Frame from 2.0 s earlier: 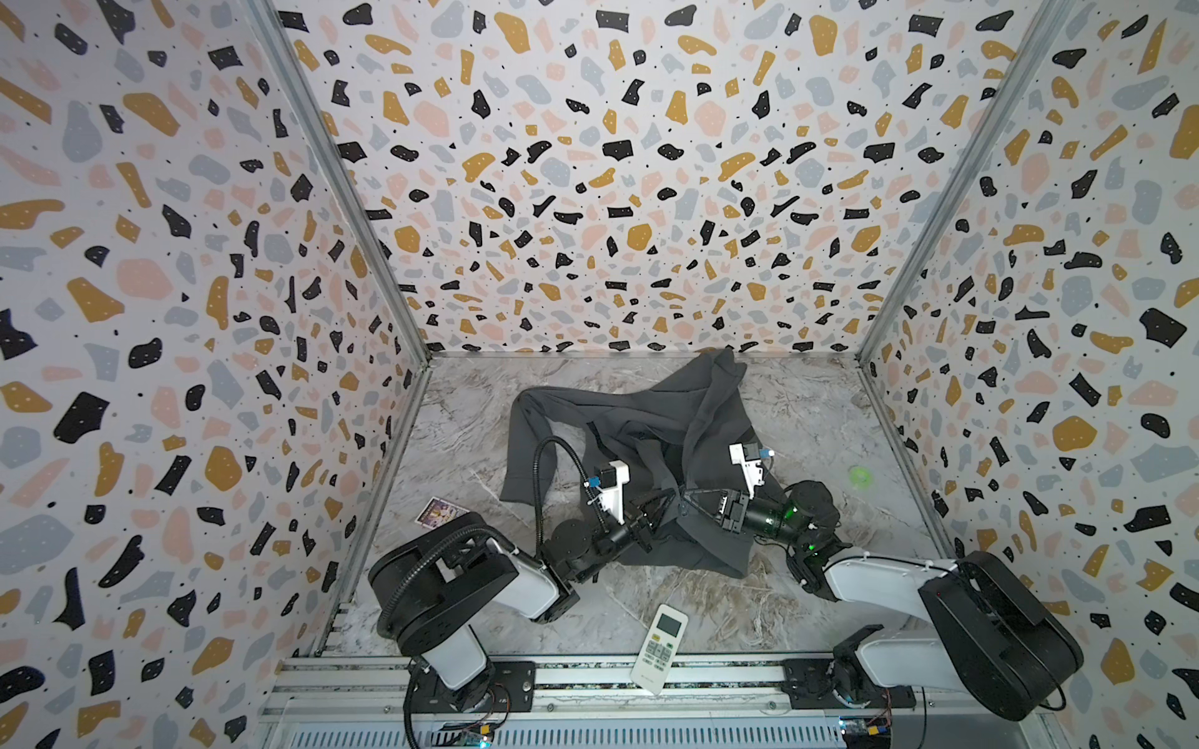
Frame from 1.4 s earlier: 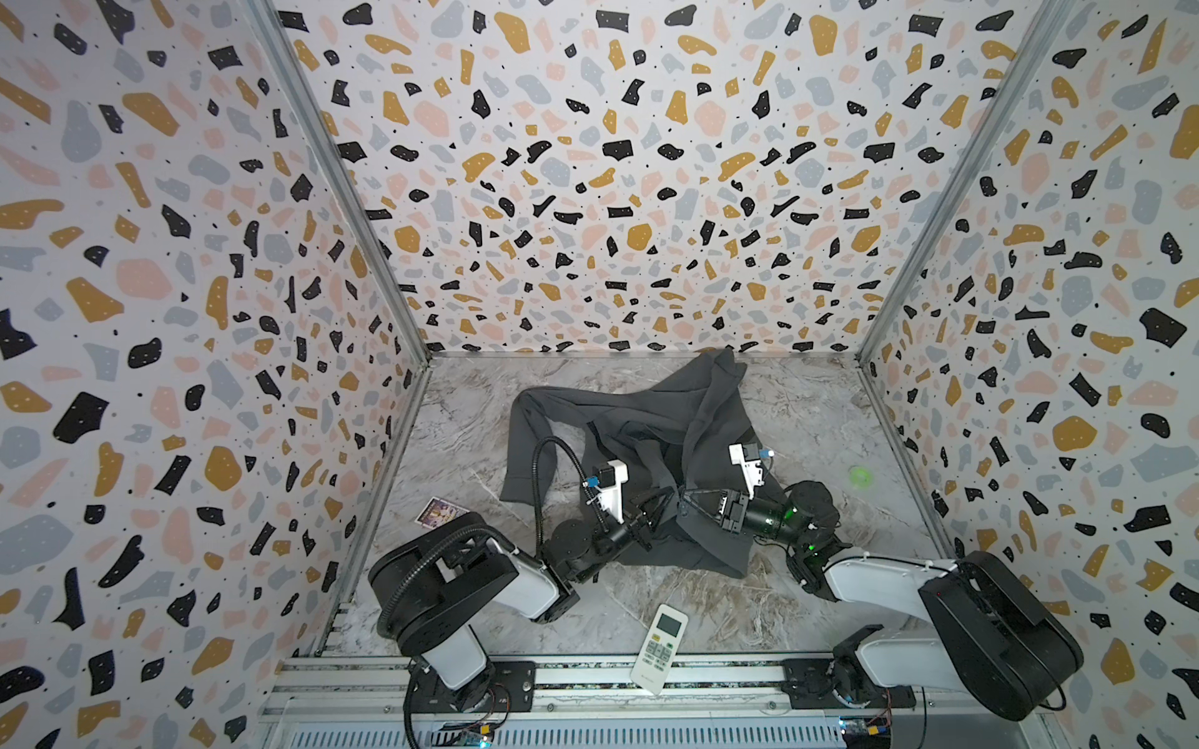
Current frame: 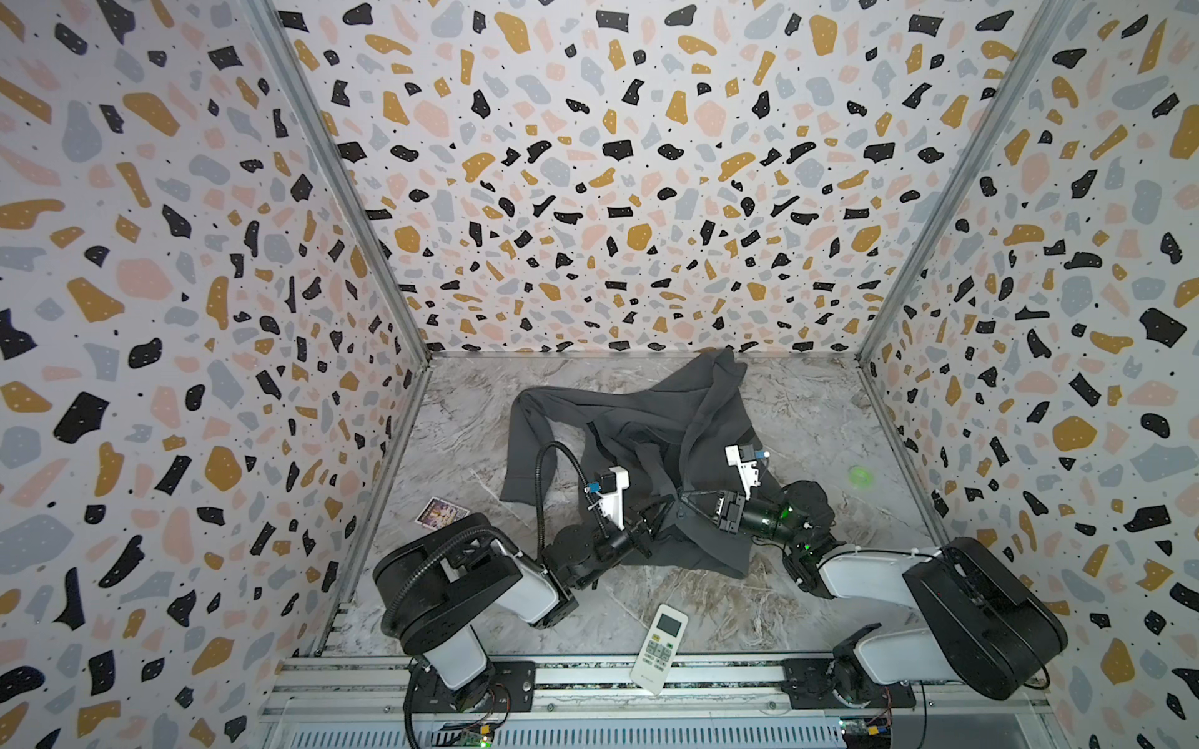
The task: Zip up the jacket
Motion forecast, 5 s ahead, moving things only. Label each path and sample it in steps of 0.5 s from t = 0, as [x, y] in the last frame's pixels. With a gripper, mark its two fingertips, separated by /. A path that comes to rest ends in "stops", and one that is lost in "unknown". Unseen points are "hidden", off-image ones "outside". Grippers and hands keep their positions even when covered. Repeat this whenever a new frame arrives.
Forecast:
robot's left gripper: [671, 498]/[672, 499] [669, 500]/[670, 501] [668, 502]/[669, 503] [669, 512]/[670, 512] [668, 521]/[669, 521] [669, 523]/[670, 523] [673, 532]/[687, 535] [659, 533]/[673, 534] [660, 517]/[666, 512] [654, 523]/[661, 512] [658, 535]/[663, 525]

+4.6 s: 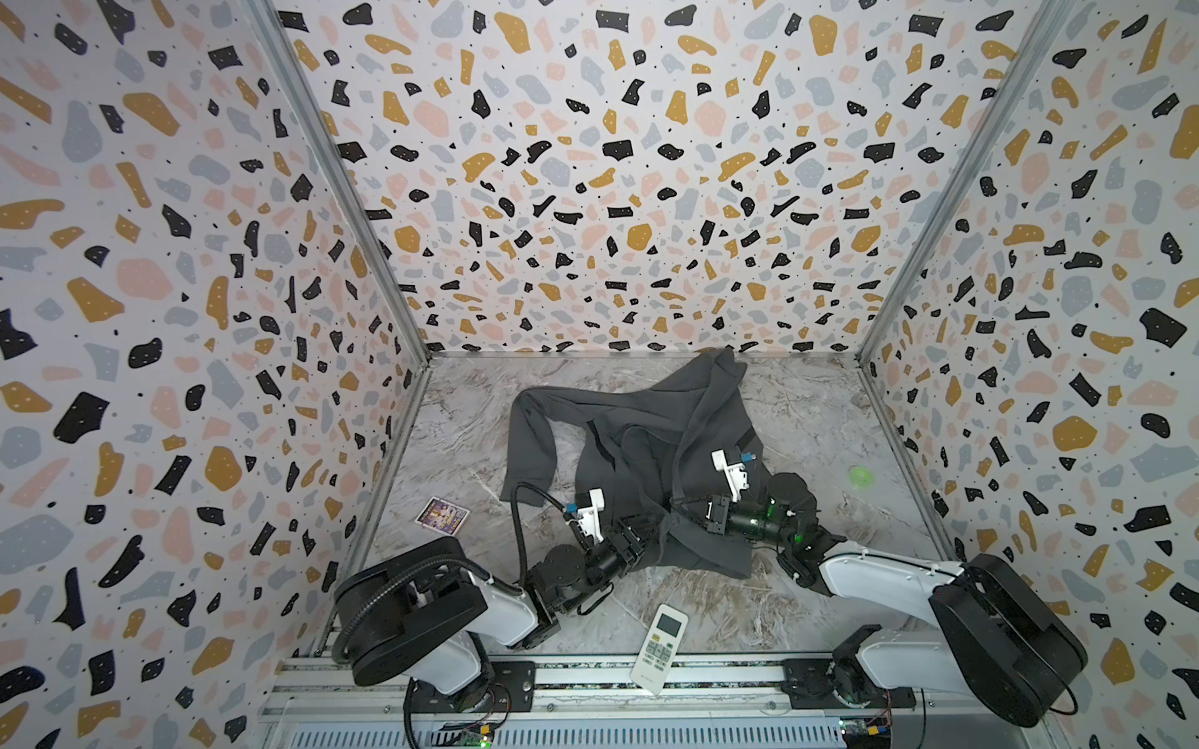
robot's left gripper: [655, 525]/[662, 514] [659, 535]/[663, 525] [660, 534]/[662, 526] [661, 531]/[662, 530] [660, 539]/[661, 538] [668, 542]/[669, 542] [670, 549]/[671, 548] stops
robot's right gripper: [673, 505]/[674, 505] [671, 507]/[672, 507] [666, 512]/[667, 512] [663, 513]/[663, 513] [661, 519]/[662, 520] [671, 506]/[683, 497] [681, 558]/[690, 525] [689, 571]/[694, 539] [681, 564]/[686, 536] [683, 556]/[689, 530] [682, 554]/[686, 534]

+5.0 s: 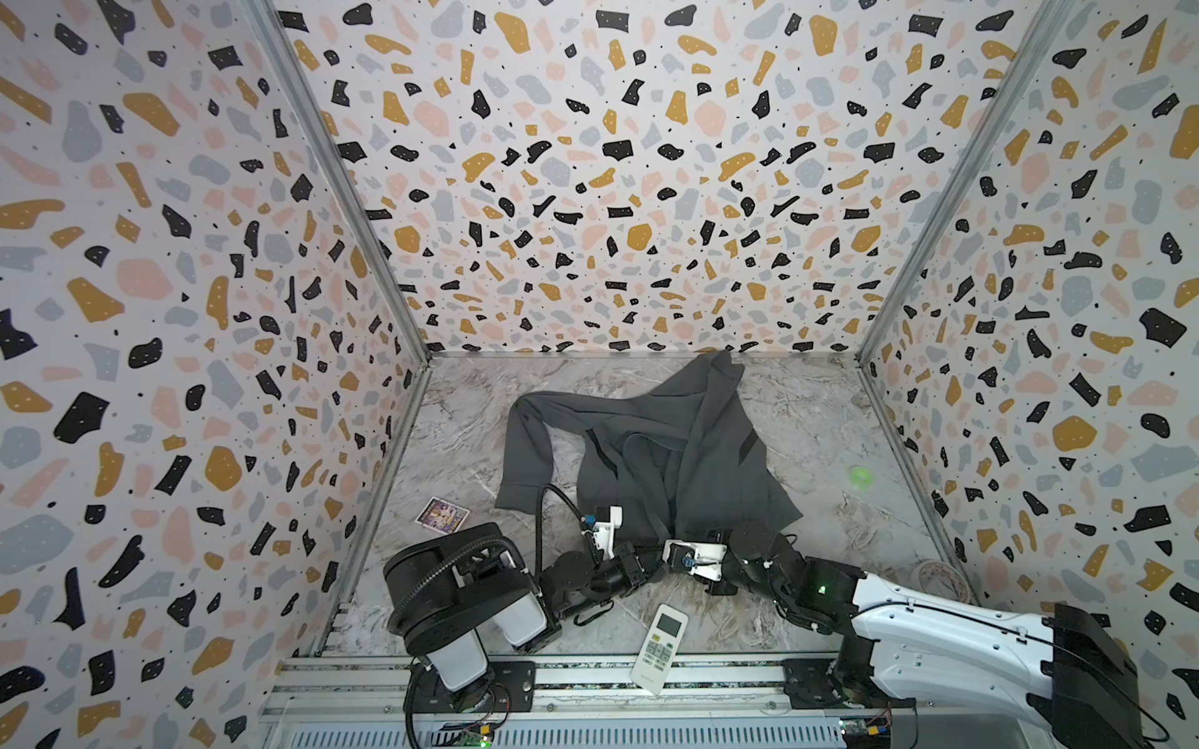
robot's left gripper: [670, 552]/[670, 551] [670, 552]/[670, 552] [669, 555]/[669, 554] [665, 553]/[666, 553] [670, 553]/[671, 553] [674, 555]/[675, 555] [670, 552]/[671, 552] [648, 546]/[649, 546] [629, 545]/[630, 545] [615, 552]/[616, 551] [614, 554]/[616, 553]
robot's right gripper: [682, 554]/[686, 534] [680, 551]/[681, 544] [679, 549]/[679, 549] [674, 545]/[674, 545] [677, 534]/[677, 533] [676, 511]/[676, 511] [689, 464]/[690, 463] [702, 403]/[702, 403] [719, 343]/[719, 343] [737, 345]/[737, 345] [736, 346]/[748, 341]

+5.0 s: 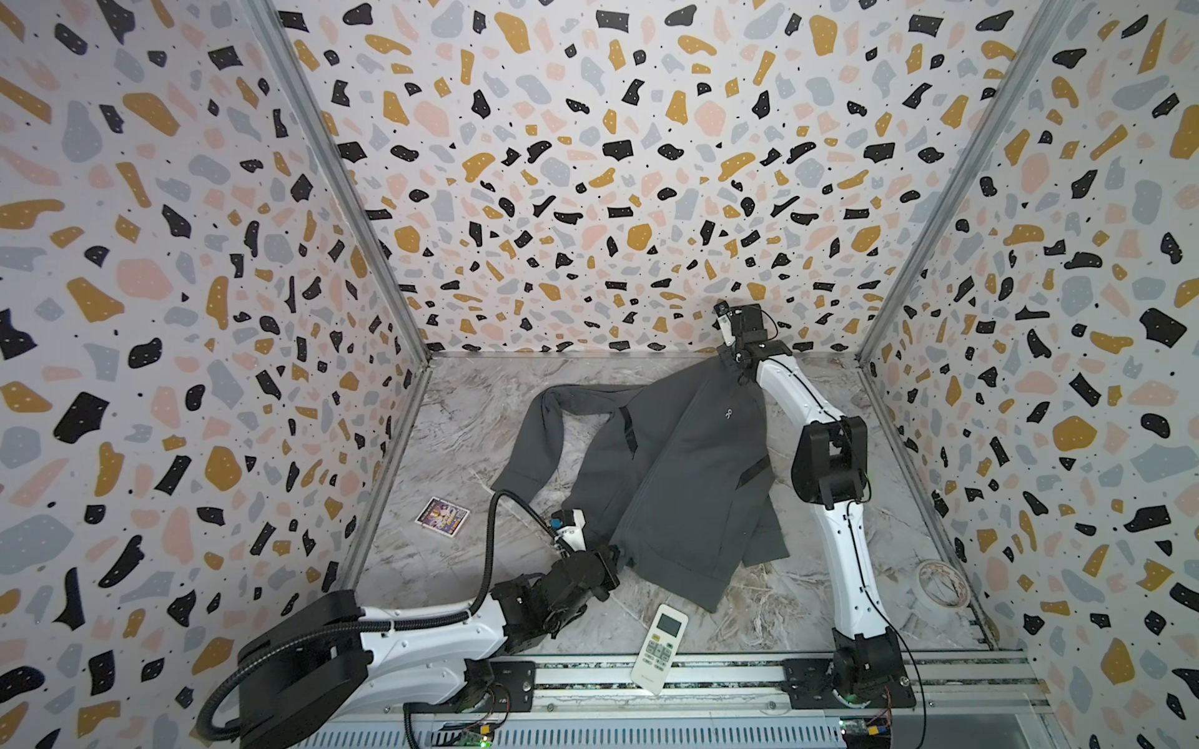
dark grey jacket: [663, 472] [663, 477] [663, 477] [663, 477] [663, 477] [663, 477] [662, 477] [656, 475] [650, 464] [643, 455] [634, 450]
robot's left gripper: [614, 552]/[616, 551] [617, 525]/[663, 526] [555, 465]/[600, 451] [558, 443]/[597, 425] [573, 422]/[602, 401] [593, 409]/[610, 395] [600, 401]/[602, 400] [590, 402]/[591, 401] [564, 382]/[565, 381] [551, 378]/[552, 378] [537, 376]/[538, 375]
robot's right gripper: [737, 346]/[744, 343] [744, 346]/[775, 344] [782, 441]/[808, 453] [758, 501]/[778, 508] [751, 523]/[777, 530] [744, 528]/[765, 534] [753, 548]/[775, 557] [747, 533]/[748, 533] [816, 470]/[817, 471] [882, 414]/[883, 414] [857, 392]/[886, 406]

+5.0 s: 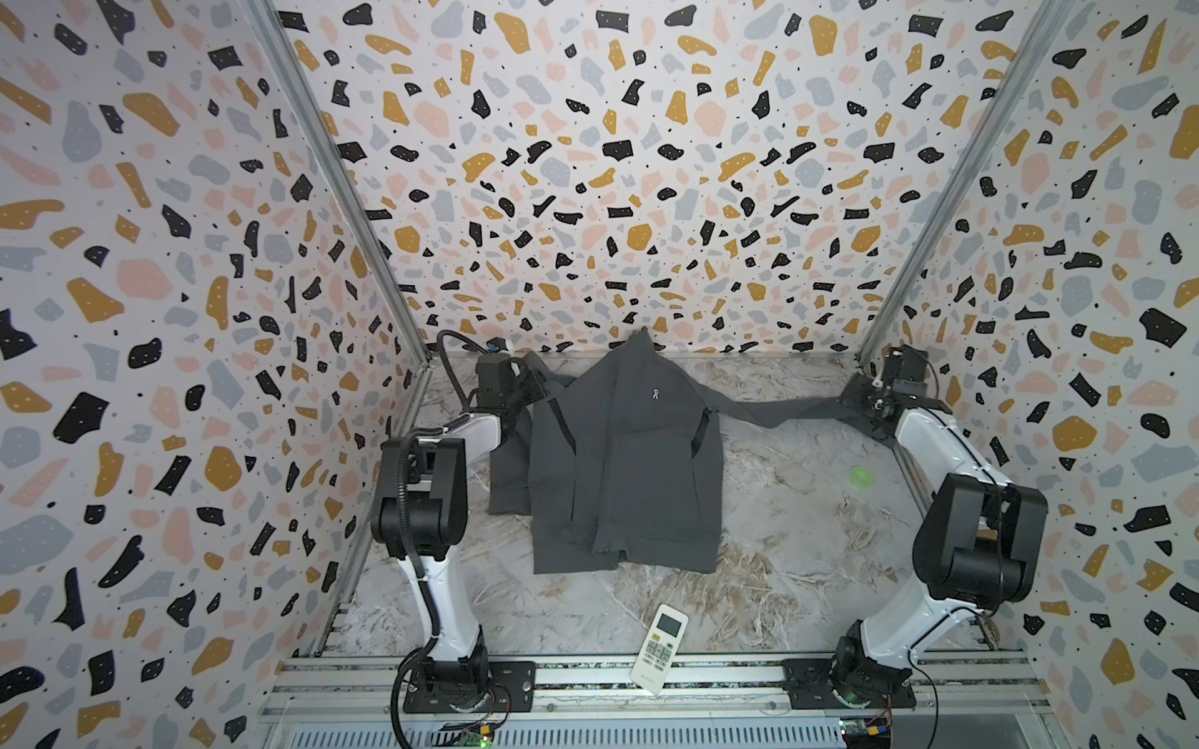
dark grey jacket: [633, 449] [633, 449] [646, 457] [658, 455] stops
robot's left gripper: [537, 377]/[538, 376] [538, 385]/[540, 384] [531, 396]/[532, 395] [513, 404]/[540, 387] [549, 462]/[589, 450] [583, 565]/[628, 580] [570, 570]/[613, 581] [574, 563]/[616, 578] [576, 555]/[618, 574] [602, 549]/[638, 581] [616, 538]/[653, 561]
robot's right gripper: [844, 390]/[873, 404] [709, 402]/[733, 410] [747, 422]/[748, 422] [757, 404]/[779, 410] [714, 472]/[738, 471] [687, 589]/[711, 564] [667, 582]/[691, 557] [651, 569]/[675, 545] [680, 538]/[680, 537] [711, 526]/[711, 525] [715, 529]/[716, 529]

